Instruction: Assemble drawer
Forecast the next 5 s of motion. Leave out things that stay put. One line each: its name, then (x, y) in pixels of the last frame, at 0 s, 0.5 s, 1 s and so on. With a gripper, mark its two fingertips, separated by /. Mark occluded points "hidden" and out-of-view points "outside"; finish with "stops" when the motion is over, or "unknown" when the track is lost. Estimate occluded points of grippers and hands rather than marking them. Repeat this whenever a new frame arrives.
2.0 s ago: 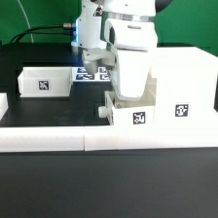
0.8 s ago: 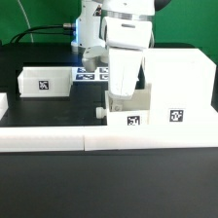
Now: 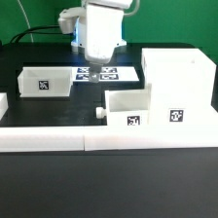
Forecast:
white drawer with knob: (128, 109) (128, 109) (128, 109) (128, 109) (132, 109) (149, 108) (149, 108) (149, 108) (158, 108) (166, 107) (166, 108)
gripper: (98, 79)/(98, 69) (78, 81)/(78, 70) (68, 97)/(65, 83) (69, 110)/(69, 92) (93, 113)/(92, 95) (114, 111)/(113, 93) (120, 111)/(119, 92) (119, 111)/(117, 92) (131, 110)/(127, 92) (141, 110)/(136, 91) (134, 111)/(129, 92)

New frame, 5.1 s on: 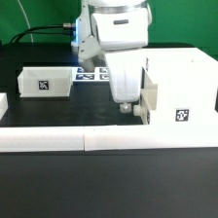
white drawer with knob: (45, 82) (45, 82) (45, 82) (45, 82) (45, 82) (45, 82) (45, 82) (45, 82) (46, 82) (48, 82) (51, 81)
gripper: (127, 109)/(123, 91) (101, 83)/(102, 70) (83, 71)/(88, 61) (78, 72)/(90, 62) (53, 62)/(80, 59) (52, 62)/(82, 60) (52, 73)/(81, 71) (55, 83)/(84, 80) (63, 84)/(80, 83) (70, 83)/(72, 83) (70, 83)/(72, 83)

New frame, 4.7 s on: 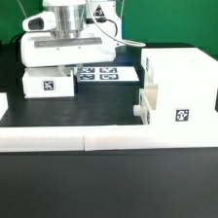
white drawer with knob: (49, 82) (52, 80) (69, 67) (79, 70) (87, 73) (95, 76) (103, 79) (113, 78) (116, 81) (117, 85) (118, 88)
gripper: (70, 83)/(72, 83) (74, 81)/(76, 80) (88, 67)/(90, 67) (103, 69)/(105, 68) (101, 73)/(102, 72) (102, 73)/(103, 73) (99, 75)/(99, 75) (98, 76)/(98, 75) (101, 79)/(101, 78) (107, 84)/(107, 83) (108, 84)/(108, 83)

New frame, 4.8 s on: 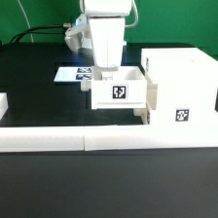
white drawer with knob: (118, 88) (118, 88) (119, 88) (121, 88) (123, 88) (129, 88) (133, 88) (137, 88) (141, 88) stops
gripper: (107, 84)/(107, 83) (108, 83)/(108, 82) (107, 83)/(107, 82) (111, 81)/(111, 80) (111, 82)/(111, 81) (116, 83)/(116, 82) (119, 83)/(119, 82) (127, 83)/(126, 83) (127, 84)/(125, 80) (127, 74)/(123, 63) (104, 63)/(100, 52)

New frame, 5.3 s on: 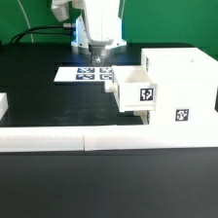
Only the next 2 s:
white drawer with knob: (142, 89) (142, 89) (142, 89) (158, 88) (170, 88)
gripper: (96, 63)/(92, 52) (78, 74)/(75, 62) (89, 85)/(89, 70) (114, 88)/(113, 73) (130, 89)/(130, 72)

